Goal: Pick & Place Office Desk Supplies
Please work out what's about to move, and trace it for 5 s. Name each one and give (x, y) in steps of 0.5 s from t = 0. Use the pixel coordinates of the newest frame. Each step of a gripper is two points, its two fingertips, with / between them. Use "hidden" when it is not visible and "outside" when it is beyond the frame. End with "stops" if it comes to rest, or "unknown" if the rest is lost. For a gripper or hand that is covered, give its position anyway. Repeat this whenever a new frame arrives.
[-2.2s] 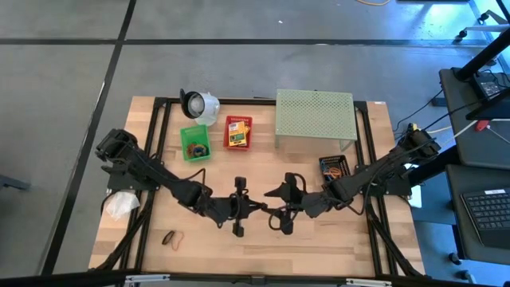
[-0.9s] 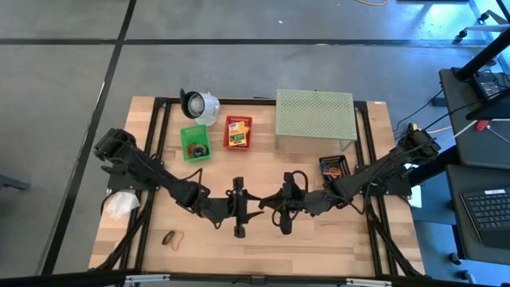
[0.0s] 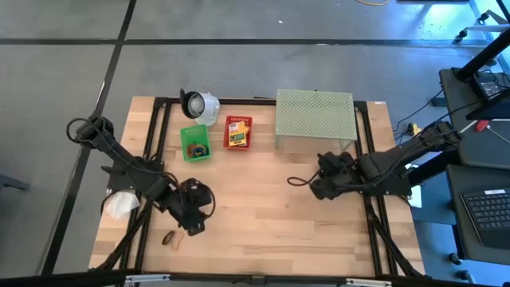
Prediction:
dark brown hair tie: (168, 238) (168, 238) (168, 238) hidden hidden hidden hidden hidden hidden hidden (216, 200)
robot's left gripper: (208, 204)/(210, 216) (185, 210)/(188, 221) (179, 213)/(182, 224) (168, 226)/(171, 238) (165, 230)/(169, 241) (165, 235)/(169, 246) (166, 231)/(169, 242) (162, 232)/(163, 236) (164, 234)/(164, 234) (173, 227)/(173, 227) (214, 198)/(214, 198)
robot's right gripper: (318, 174)/(318, 173) (335, 175)/(335, 175) (335, 180)/(335, 179) (330, 180)/(331, 179) (330, 182)/(332, 180) (326, 183)/(334, 177) (318, 185)/(325, 179) (319, 186)/(325, 180) (319, 186)/(325, 180) (317, 188)/(323, 182) (288, 186)/(292, 179)

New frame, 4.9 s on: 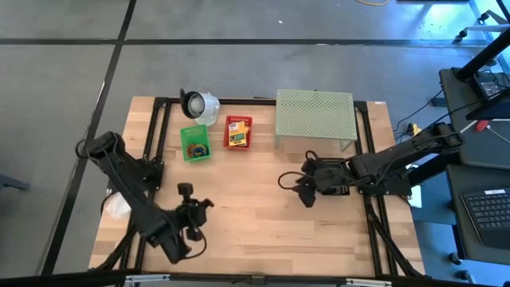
dark brown hair tie: (210, 203) (241, 189) (273, 177) (275, 181) (276, 186) (276, 187) (275, 187) (281, 181) (301, 167) hidden hidden
robot's left gripper: (209, 203)/(209, 203) (240, 187)/(240, 187) (273, 177)/(273, 177) (277, 187)/(277, 187) (277, 186)/(277, 186) (277, 187)/(277, 187) (276, 189)/(276, 190) (265, 183)/(260, 195) (214, 210)/(212, 221) (188, 221)/(192, 231) (180, 235)/(186, 245)
robot's right gripper: (292, 189)/(296, 182) (283, 182)/(285, 171) (280, 182)/(283, 171) (278, 186)/(281, 175) (276, 187)/(279, 176) (272, 186)/(275, 177) (273, 183)/(273, 183) (274, 182)/(274, 182) (306, 163)/(306, 163) (329, 155)/(329, 155) (334, 163)/(334, 163)

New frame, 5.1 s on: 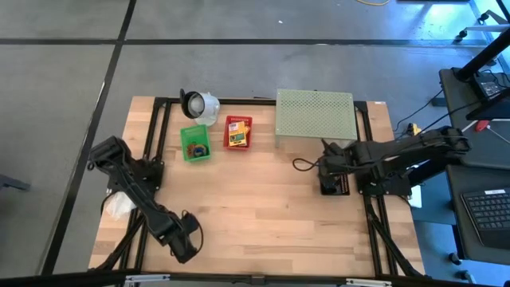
orange rubber band: hidden hidden hidden hidden hidden hidden (206, 220) (229, 192) (244, 191) (247, 189) (249, 191)
robot's left gripper: (179, 237)/(184, 247) (176, 239)/(182, 249) (177, 240)/(180, 246) (179, 245)/(179, 245) (182, 248)/(182, 248) (188, 245)/(188, 245) (206, 227)/(206, 227) (227, 195)/(227, 195) (242, 193)/(242, 193) (246, 193)/(246, 193) (249, 193)/(249, 193)
robot's right gripper: (332, 166)/(332, 166) (330, 171)/(330, 171) (330, 175)/(331, 174) (328, 178)/(335, 172) (329, 177)/(336, 171) (323, 169)/(330, 162) (312, 172)/(318, 165) (281, 182)/(281, 171) (263, 186)/(264, 174) (258, 189)/(258, 178) (253, 192)/(254, 181)

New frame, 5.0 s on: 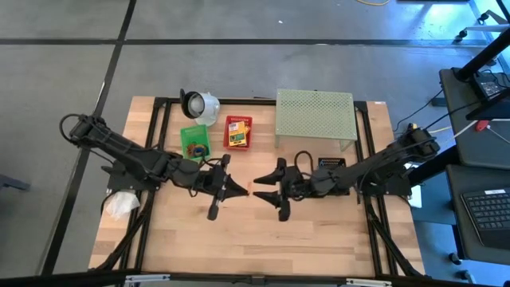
orange rubber band: (249, 191) (251, 193) (251, 194) (252, 193) hidden hidden hidden hidden hidden hidden (331, 174)
robot's left gripper: (249, 193)/(249, 193) (250, 197)/(250, 197) (249, 201)/(249, 201) (251, 192)/(249, 202) (239, 164)/(242, 175) (220, 150)/(224, 160) (204, 150)/(209, 160) (202, 150)/(206, 159) (206, 152)/(210, 162) (232, 168)/(234, 179) (247, 180)/(247, 192)
robot's right gripper: (253, 192)/(254, 181) (243, 192)/(245, 180) (244, 187)/(244, 187) (249, 180)/(249, 180) (289, 159)/(289, 159) (325, 161)/(325, 161) (334, 172)/(334, 172) (334, 176)/(335, 175) (335, 176)/(343, 168) (331, 190)/(337, 182) (338, 203)/(341, 194)

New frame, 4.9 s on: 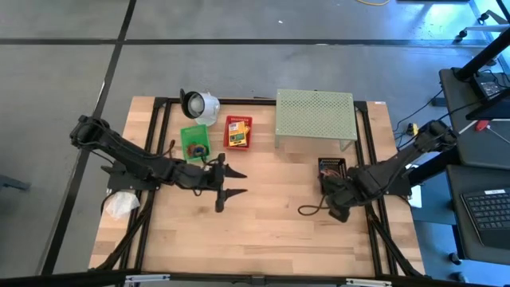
black mesh basket: (334, 176) (334, 176) (334, 176) (334, 176) (335, 176) (336, 177) (335, 177) (339, 160) (339, 140) (338, 119) (338, 113)
robot's left gripper: (247, 177)/(247, 189) (244, 180)/(244, 192) (244, 182)/(243, 194) (244, 182)/(243, 194) (244, 183)/(243, 194) (244, 183)/(243, 195) (243, 183)/(242, 195) (243, 185)/(242, 197) stops
robot's right gripper: (337, 202)/(341, 194) (336, 202)/(339, 193) (332, 198)/(335, 187) (331, 201)/(335, 191) (330, 197)/(332, 193) (328, 196)/(328, 196) (325, 197)/(325, 197) (331, 185)/(331, 185) (331, 161)/(331, 161) (334, 142)/(334, 142) (334, 132)/(334, 132)

